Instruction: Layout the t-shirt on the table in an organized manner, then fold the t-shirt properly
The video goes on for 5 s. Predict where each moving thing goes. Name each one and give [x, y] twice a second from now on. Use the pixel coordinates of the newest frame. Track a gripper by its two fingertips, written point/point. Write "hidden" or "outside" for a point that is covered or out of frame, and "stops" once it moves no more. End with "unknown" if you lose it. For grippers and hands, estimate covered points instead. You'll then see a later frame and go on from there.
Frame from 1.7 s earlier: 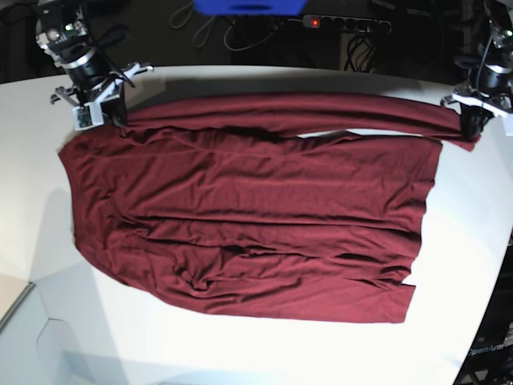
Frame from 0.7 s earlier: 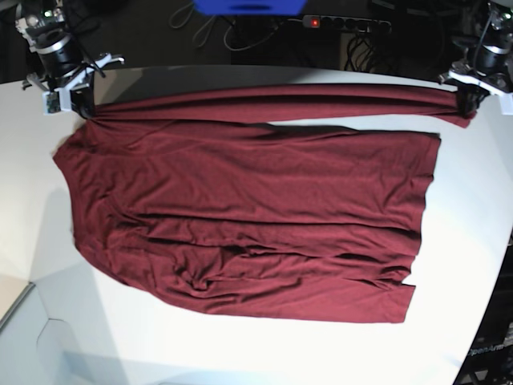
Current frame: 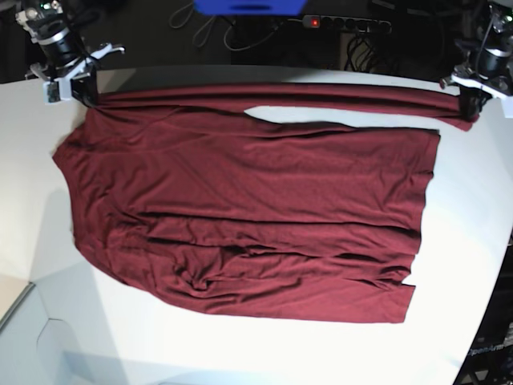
dark red long-sleeved t-shirt: [249, 204] [250, 209] [250, 215] stops
robot's left gripper: [468, 115]/[466, 116] [470, 133]/[469, 134] [453, 150]/[452, 150] [459, 152]/[458, 152] [450, 151]/[449, 151] [448, 177]/[447, 178] [449, 171]/[440, 177] [454, 162]/[438, 169] [444, 151]/[430, 160] [443, 149]/[423, 161] [438, 149]/[429, 155]
robot's right gripper: [95, 105]/[93, 105] [100, 120]/[98, 121] [102, 149]/[100, 149] [114, 183]/[112, 184] [119, 186]/[117, 186] [118, 194]/[116, 194] [118, 191]/[116, 191] [124, 184]/[108, 186] [125, 178]/[109, 180] [129, 171]/[106, 175] [130, 171]/[107, 175]

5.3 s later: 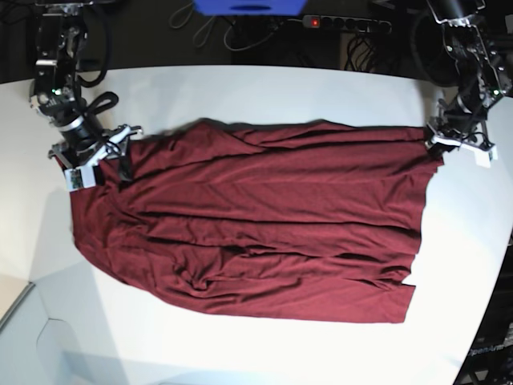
dark red long-sleeved t-shirt: [250, 217] [250, 217] [250, 217] [250, 217] [250, 217] [250, 218] [250, 219] [249, 221] [249, 224] [249, 230] [248, 233]
robot's left gripper: [437, 149]/[430, 154] [432, 150]/[431, 151] [432, 150]/[431, 151] [432, 150]/[431, 151] [432, 150]/[431, 151] [435, 158]/[434, 159] [460, 178]/[460, 179] [459, 176]/[458, 177] [458, 176]/[457, 177] [458, 189]/[457, 190] [453, 209]/[452, 210]
robot's right gripper: [131, 179]/[106, 184] [184, 140]/[160, 151] [196, 130]/[172, 141] [206, 127]/[183, 136] [211, 131]/[193, 138] [202, 135]/[201, 136] [194, 145]/[193, 146] [191, 135]/[190, 136] [191, 122]/[189, 123] [190, 149]/[188, 150] [185, 181]/[184, 182]

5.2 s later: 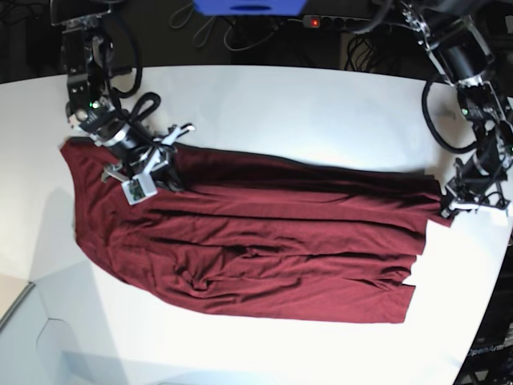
robot's left gripper: [448, 215]/[448, 216] [435, 230]/[434, 230] [432, 229]/[432, 230] [438, 224]/[425, 235] [441, 223]/[424, 238] [441, 222]/[424, 237] [442, 218]/[417, 242] [441, 201]/[417, 228] [420, 207]/[403, 220] [421, 209]/[419, 210] [426, 210]/[424, 211]
robot's right gripper: [182, 189]/[180, 190] [186, 197]/[185, 198] [187, 208]/[185, 209] [188, 202]/[169, 212] [121, 179]/[97, 185] [103, 150]/[82, 152] [95, 150]/[74, 151] [96, 150]/[74, 151] [96, 150]/[74, 151] [85, 153]/[63, 153] [88, 156]/[62, 156]

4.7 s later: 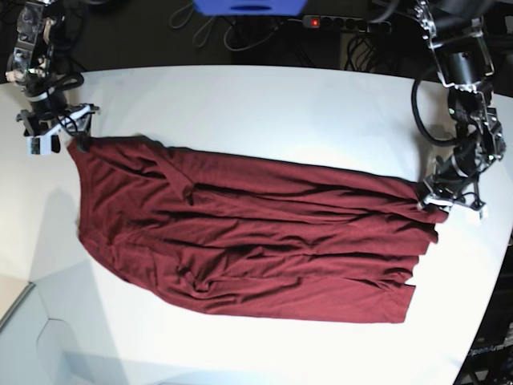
dark red long-sleeved t-shirt: [248, 234] [248, 234] [248, 228] [248, 213] [256, 195] [258, 189] [259, 187] [254, 184] stops
robot's left gripper: [426, 210]/[424, 211] [425, 210]/[424, 211] [428, 202]/[426, 203] [433, 175]/[431, 176] [452, 134]/[450, 135] [451, 126]/[449, 127] [449, 120]/[446, 121] [456, 119]/[439, 127] [472, 121]/[456, 130] [493, 150]/[476, 161] [487, 229]/[473, 243]
robot's right gripper: [87, 153]/[62, 153] [91, 155]/[66, 154] [78, 138]/[75, 138] [73, 112]/[70, 112] [74, 104]/[71, 104] [74, 101]/[71, 101] [81, 99]/[74, 100] [60, 101]/[44, 100] [65, 106]/[45, 105] [53, 117]/[29, 113] [58, 178]/[32, 174]

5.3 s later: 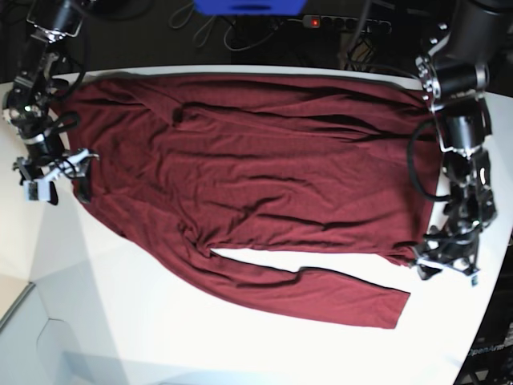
dark red long-sleeved t-shirt: [253, 184] [253, 184] [253, 184] [255, 184] [256, 184] [256, 184] [256, 184] [258, 180] [259, 176] [260, 170] [260, 163]
robot's left gripper: [444, 270]/[425, 279] [425, 253]/[405, 257] [414, 255]/[406, 256] [417, 255]/[416, 255] [420, 253]/[419, 253] [419, 253]/[418, 253] [420, 253]/[418, 253] [418, 267]/[417, 267] [436, 263]/[435, 263] [449, 237]/[448, 237] [460, 208]/[459, 209]
robot's right gripper: [87, 201]/[59, 203] [97, 198]/[68, 201] [98, 200]/[68, 203] [144, 239]/[115, 246] [136, 240]/[110, 244] [149, 238]/[124, 243] [141, 238]/[133, 240] [124, 237]/[122, 237] [104, 240]/[102, 241] [107, 208]/[105, 209] [109, 188]/[107, 189]

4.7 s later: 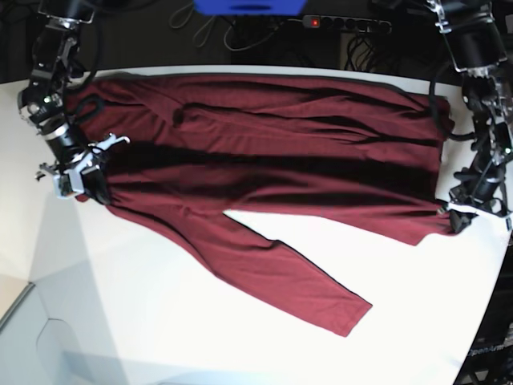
dark red long-sleeved t-shirt: [260, 167] [260, 160] [266, 167] [266, 169] [265, 166] [263, 163] [261, 160] [263, 157] [262, 156] [260, 156] [258, 157]
robot's left gripper: [456, 231]/[455, 231] [466, 201]/[465, 202] [486, 261]/[485, 262] [457, 280]/[456, 280] [454, 251]/[454, 252] [477, 210]/[476, 211] [476, 216]/[475, 217] [500, 201]/[499, 201] [485, 203]/[484, 204] [468, 186]/[468, 187] [442, 182]/[441, 183]
robot's right gripper: [107, 203]/[105, 204] [110, 176]/[108, 177] [110, 180]/[107, 181] [113, 178]/[111, 178] [116, 176]/[114, 177] [117, 169]/[115, 170] [119, 161]/[117, 162] [120, 162]/[118, 162] [123, 173]/[121, 174] [122, 181]/[120, 182] [119, 183]/[117, 183]

